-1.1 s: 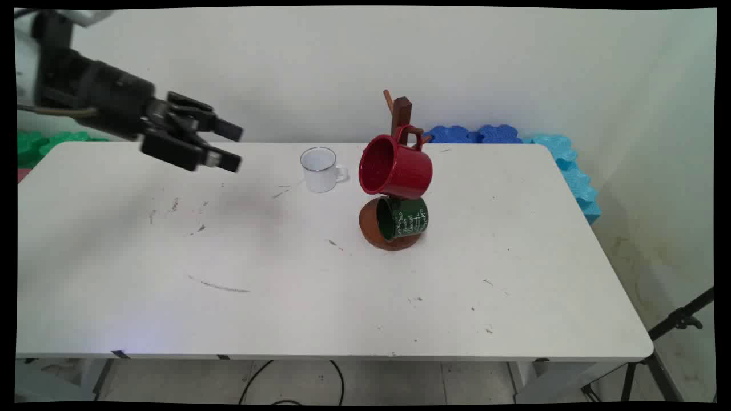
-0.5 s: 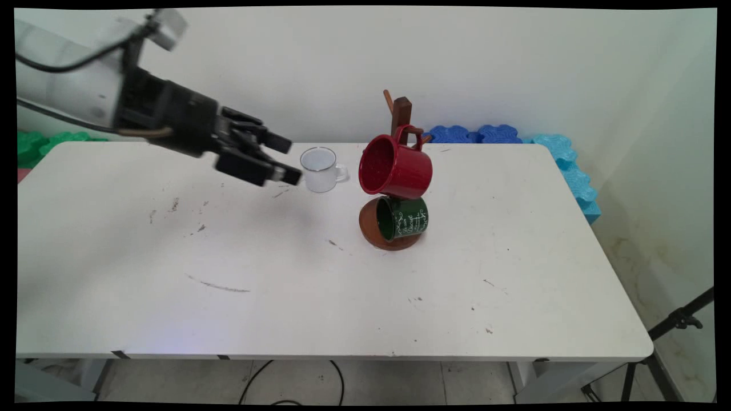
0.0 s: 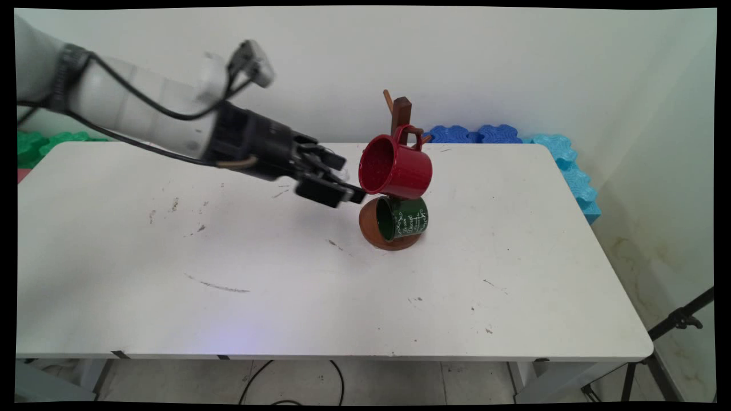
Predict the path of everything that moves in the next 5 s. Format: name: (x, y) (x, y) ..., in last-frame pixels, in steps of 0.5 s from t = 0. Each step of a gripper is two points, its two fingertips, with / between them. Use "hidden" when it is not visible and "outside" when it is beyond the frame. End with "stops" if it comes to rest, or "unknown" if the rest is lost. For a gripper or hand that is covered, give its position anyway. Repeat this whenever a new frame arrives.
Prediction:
red mug: (396, 164) (397, 164) (398, 164) (399, 163) (401, 162) (402, 163) (407, 165) (411, 165) (399, 161) (353, 151) (308, 142)
robot gripper: (363, 196)/(344, 164) (400, 203)/(379, 171) (419, 204)/(396, 174) (425, 201)/(403, 175) (416, 191)/(410, 183) (418, 191)/(413, 184) (422, 192)/(416, 185) (425, 194)/(420, 186) (410, 193)/(406, 185) (363, 187)/(360, 179) (316, 180)/(314, 172)

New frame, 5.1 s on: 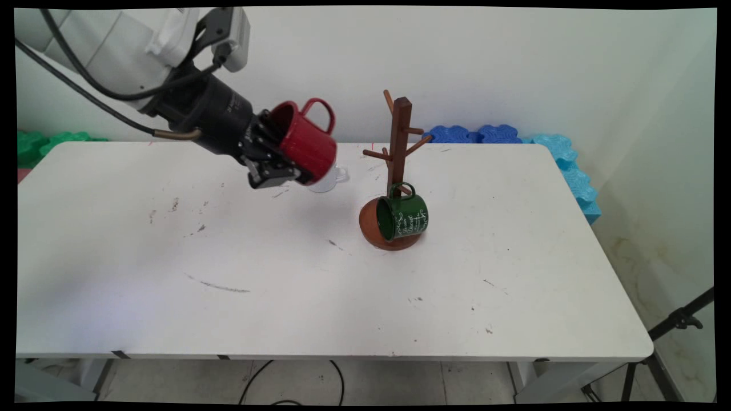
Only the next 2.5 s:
red mug: (302, 140) (301, 154) (300, 168) (302, 183) (311, 198) (316, 208)
robot gripper: (310, 179)/(308, 171) (304, 189)/(303, 181) (298, 198)/(297, 191) (296, 209)/(296, 202) (305, 222)/(305, 215) (310, 230)/(310, 224)

